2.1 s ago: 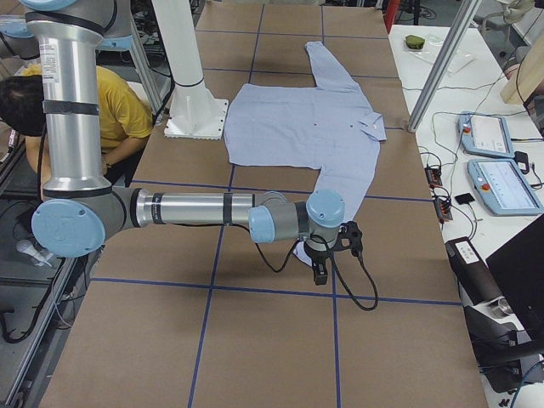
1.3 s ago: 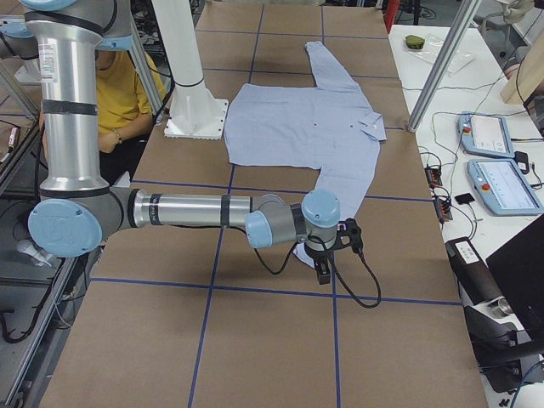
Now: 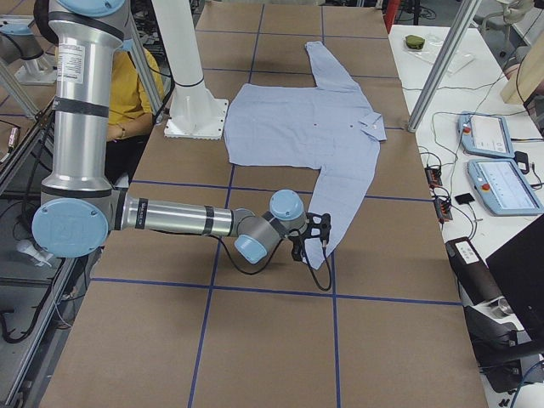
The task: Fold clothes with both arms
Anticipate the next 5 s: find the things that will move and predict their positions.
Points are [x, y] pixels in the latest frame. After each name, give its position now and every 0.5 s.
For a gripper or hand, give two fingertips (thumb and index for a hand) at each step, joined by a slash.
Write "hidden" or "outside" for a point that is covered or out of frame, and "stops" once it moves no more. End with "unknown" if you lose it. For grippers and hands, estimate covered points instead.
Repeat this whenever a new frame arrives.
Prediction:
light blue shirt: [309, 138] [309, 138] [309, 138] [309, 138] [309, 138] [309, 137] [308, 133] [308, 130] [307, 126] stops
hand on the right: outside outside outside outside outside outside outside outside [106, 159]/[108, 167] [95, 144]/[93, 152] [88, 143]/[88, 151]
robot's right gripper: [305, 230]/[302, 255] [305, 233]/[295, 254] [310, 234]/[296, 251] [308, 238]/[293, 254] [305, 242]/[293, 254] [300, 247]/[300, 248] [314, 214]/[314, 215] [334, 159]/[334, 159] [334, 115]/[333, 116] [333, 101]/[333, 102] [331, 96]/[331, 96]

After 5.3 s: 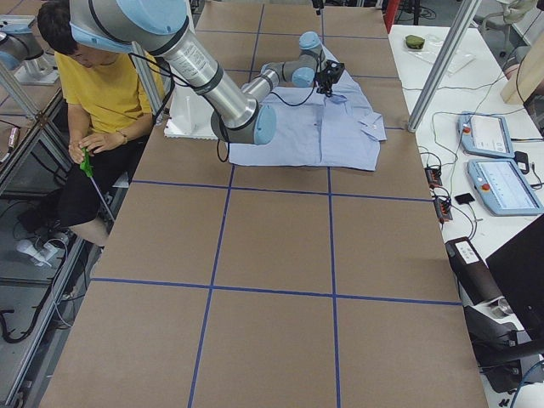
green-handled reacher tool: [94, 181] [94, 181] [96, 174] [97, 166] [99, 161] [100, 165] [98, 169] [97, 172] stops
hand on the left: [83, 155]/[81, 162] [84, 155]/[82, 162] [83, 147]/[80, 155] [81, 139]/[77, 146] [81, 135]/[77, 141] [85, 140]/[81, 146] [85, 146]/[82, 152] [83, 149]/[81, 157] [82, 153]/[80, 161] stops
hand on the right: [83, 143]/[85, 150] [83, 142]/[87, 150] [81, 133]/[83, 142] [78, 123]/[78, 133] [78, 118]/[77, 127] [81, 122]/[81, 132] [89, 124]/[88, 133] [96, 123]/[97, 131] [104, 121]/[105, 130] stops
robot's left gripper: [323, 12]/[320, 18] [327, 29]/[326, 35] [321, 33]/[323, 37] [310, 32]/[314, 35] [307, 37]/[312, 40] [306, 43]/[310, 46] [305, 44]/[308, 46] [305, 45]/[307, 46] [307, 46]/[307, 46] [314, 49]/[314, 49] [330, 63]/[330, 63]
robot's right gripper: [330, 93]/[330, 94] [330, 81]/[325, 91] [343, 85]/[333, 101] [338, 116]/[327, 134] [330, 126]/[319, 143] [327, 131]/[316, 148] [327, 132]/[316, 149] [327, 131]/[316, 149] [327, 134]/[316, 151] [326, 138]/[315, 155] [328, 144]/[316, 162]

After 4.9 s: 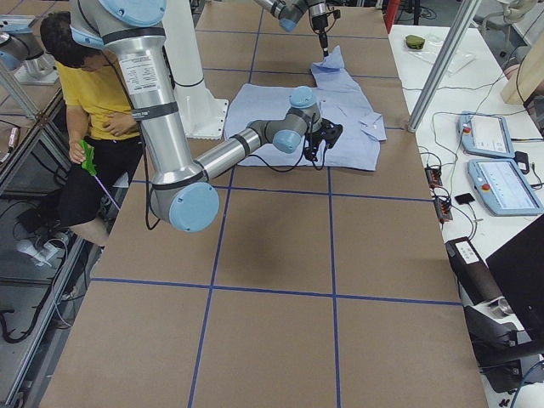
green-handled reacher tool: [96, 175] [96, 176] [96, 176] [89, 176] [83, 176] [84, 176] [85, 176] [86, 177] [86, 178] [88, 179] [91, 180]
hand on the left: [84, 153]/[82, 161] [84, 153]/[82, 161] [84, 153]/[82, 161] [79, 153]/[77, 161] [74, 152]/[71, 160] [74, 149]/[71, 158] [74, 148]/[71, 158] [75, 149]/[72, 158] [76, 150]/[73, 159] [78, 151]/[75, 160] [82, 153]/[80, 162]
hand on the right: [105, 122]/[105, 129] outside outside outside outside outside [88, 126]/[89, 136] stops
robot's left gripper: [327, 58]/[327, 58] [339, 82]/[339, 82] [344, 104]/[344, 104] [330, 120]/[330, 120] [326, 124]/[326, 126] [321, 113]/[321, 116] [316, 89]/[316, 90] [312, 72]/[312, 72] [314, 69]/[315, 69] stops
robot's right gripper: [327, 143]/[316, 160] [327, 154]/[315, 172] [324, 164]/[314, 183] [323, 170]/[312, 190] [320, 176]/[309, 196] [311, 160]/[298, 179] [279, 140]/[267, 157] [247, 137]/[234, 152] [240, 149]/[228, 161] [239, 154]/[229, 165] [237, 160]/[232, 165]

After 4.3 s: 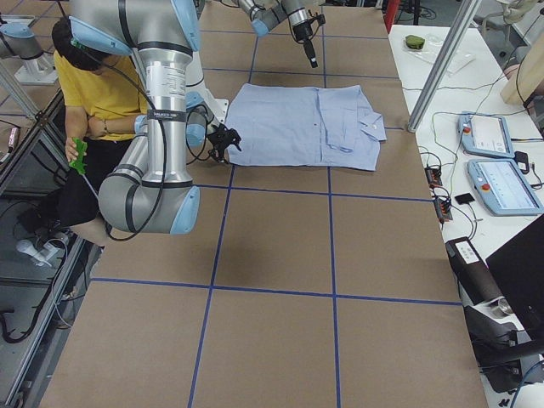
green-handled reacher tool: [87, 178] [90, 180] [93, 181] [94, 182] [90, 181] [88, 180] [87, 181] [80, 181] [73, 181] [66, 180] [66, 179]
hand on the left: [76, 150]/[74, 160] [80, 153]/[78, 161] [84, 155]/[82, 163] [87, 156]/[85, 164] [83, 155]/[80, 163] [80, 154]/[77, 162] [78, 153]/[76, 162] [67, 151]/[64, 159] [55, 148]/[50, 157] [43, 146]/[36, 154] [42, 146]/[36, 154]
hand on the right: [88, 127]/[90, 138] [89, 128]/[90, 138] [89, 129]/[90, 138] [89, 129]/[90, 139] [89, 130]/[90, 139] [88, 130]/[90, 140] [88, 130]/[89, 140] [88, 140]/[90, 150] [90, 152]/[91, 160] [91, 163]/[92, 171] [91, 166]/[93, 174]
robot's left gripper: [315, 68]/[316, 68] [315, 68]/[316, 68] [315, 68]/[316, 68] [315, 68]/[316, 68] [313, 65]/[314, 65] [288, 63]/[291, 63] [251, 76]/[255, 79] [242, 81]/[245, 84] [244, 82]/[248, 85] [244, 85]/[247, 88] [246, 87]/[246, 87]
robot's right gripper: [240, 152]/[228, 164] [238, 159]/[232, 165] [236, 159]/[230, 164] [233, 159]/[228, 164] [230, 161]/[230, 161] [230, 155]/[230, 155] stops

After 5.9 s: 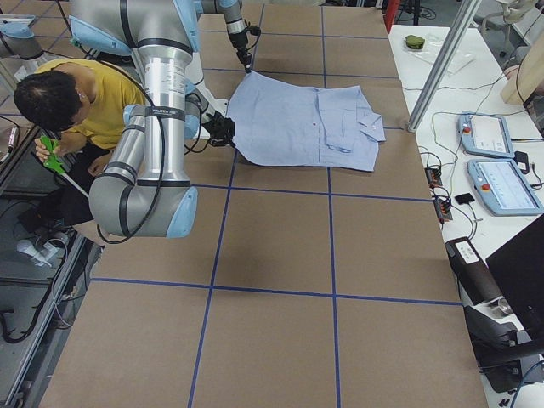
light blue shirt: [303, 124] [313, 125] [323, 125] [330, 126] [334, 126] [338, 127] stops
green-handled reacher tool: [70, 178] [76, 175] [82, 172] [85, 170] [86, 169] [87, 169] [88, 169] [91, 169] [94, 168] [94, 166] [98, 165]
hand on the left: [48, 147]/[42, 155] [49, 142]/[49, 152] [50, 138]/[57, 150] [51, 134]/[61, 148] [52, 132]/[61, 146] [53, 130]/[61, 143] [55, 130]/[62, 144] [62, 129]/[67, 141] [69, 126]/[72, 138] [72, 125]/[74, 137] [78, 124]/[79, 136]
robot's left gripper: [249, 74]/[249, 74] [272, 63]/[272, 62] [296, 58]/[296, 58] [320, 58]/[320, 58] [340, 59]/[340, 59] [351, 68]/[351, 68] [355, 74]/[356, 74] [359, 80]/[359, 80] [361, 82]/[361, 82] [362, 82]/[366, 82] [368, 71]/[376, 71]
robot's right gripper: [234, 147]/[234, 147] [257, 135]/[257, 135] [287, 120]/[287, 120] [309, 115]/[309, 115] [324, 113]/[324, 113] [336, 120]/[336, 120] [346, 126]/[346, 126] [357, 139]/[357, 139] [360, 148]/[360, 148] [364, 156]/[364, 157] [380, 153]/[372, 160]

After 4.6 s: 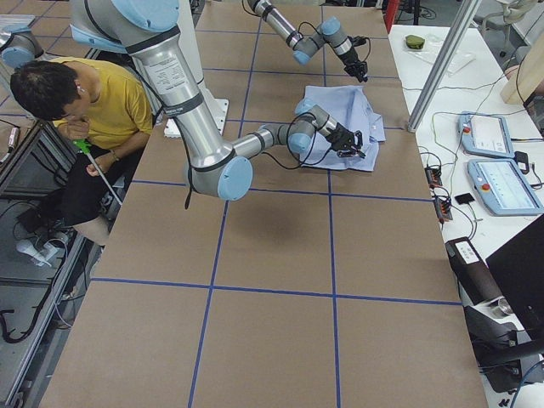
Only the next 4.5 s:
light blue shirt: [340, 129] [340, 129] [340, 129] [340, 129] [340, 129] [340, 129] [340, 129] [324, 133] [305, 136] [287, 140]
green-handled reacher tool: [94, 166] [99, 165] [104, 164] [108, 163] [108, 164] [108, 164] [109, 163] [104, 173] [97, 184] [91, 195]
hand on the left: [72, 125]/[74, 137] [80, 123]/[80, 136] [88, 122]/[86, 135] [96, 120]/[91, 134] [97, 123]/[92, 135] [99, 126]/[92, 137] [102, 126]/[95, 137] [99, 135]/[94, 145] [96, 146]/[92, 155] [93, 157]/[90, 165]
robot's left gripper: [363, 81]/[367, 80] [369, 70]/[377, 69] [369, 67]/[377, 66] [369, 65]/[376, 64] [369, 64]/[377, 63] [369, 64]/[377, 63] [369, 64]/[377, 63] [369, 64]/[376, 62] [362, 66]/[369, 64] [339, 77]/[346, 75]
robot's right gripper: [367, 158]/[366, 159] [382, 149]/[371, 159] [355, 137]/[342, 149] [318, 147]/[305, 159] [310, 152]/[298, 164] [310, 159]/[298, 169] [306, 163]/[304, 164] [309, 156]/[308, 156] [276, 145]/[276, 145] [223, 142]/[223, 142]

